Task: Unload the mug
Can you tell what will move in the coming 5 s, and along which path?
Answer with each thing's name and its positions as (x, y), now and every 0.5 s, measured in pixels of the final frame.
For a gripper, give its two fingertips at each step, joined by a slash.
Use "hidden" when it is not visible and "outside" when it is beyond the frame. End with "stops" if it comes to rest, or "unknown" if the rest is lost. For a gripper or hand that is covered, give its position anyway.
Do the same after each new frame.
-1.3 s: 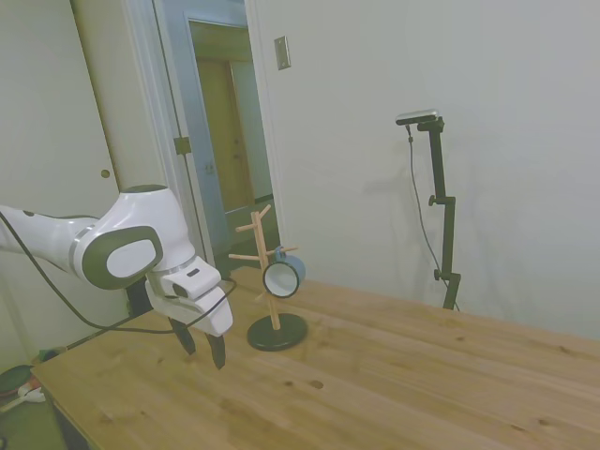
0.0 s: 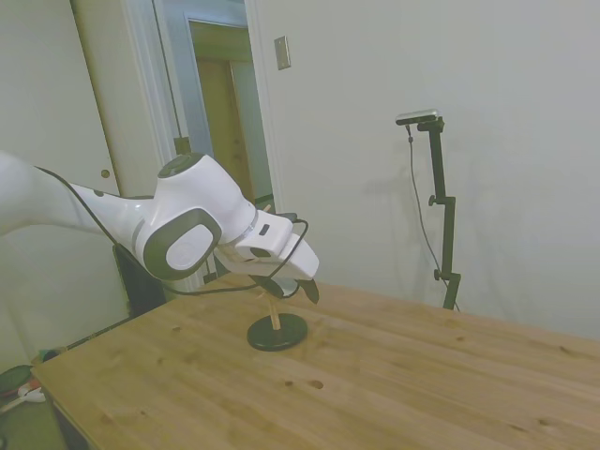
blue enamel mug: (284, 275) (284, 275) (284, 275) (284, 275) (283, 275) (284, 275) (285, 275) (284, 271) (284, 266) (284, 263) (288, 260)
gripper: (316, 299)/(284, 294) (321, 291)/(288, 288) (329, 285)/(296, 283) (324, 280)/(291, 279) (321, 277)/(290, 278) (321, 276)/(290, 277) (310, 274)/(295, 274) (302, 275)/(301, 275) (303, 270)/(303, 270) (301, 264)/(301, 264) (306, 264)/(306, 264)

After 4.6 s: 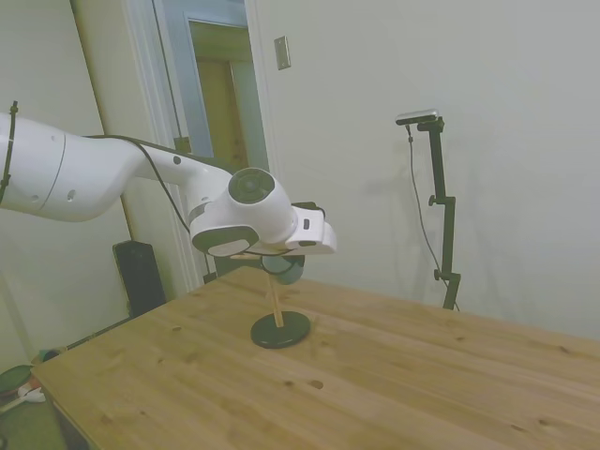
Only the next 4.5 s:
blue enamel mug: (284, 262) (289, 260) (309, 255) (344, 297) (331, 359) (333, 390) (339, 403) stops
gripper: (301, 264)/(301, 264) (307, 263)/(307, 263) (328, 256)/(328, 256) (377, 301)/(377, 301) (349, 368)/(349, 368) (360, 411)/(360, 411) (362, 412)/(362, 412) (368, 412)/(356, 405) (360, 379)/(332, 366) (301, 326)/(266, 311)

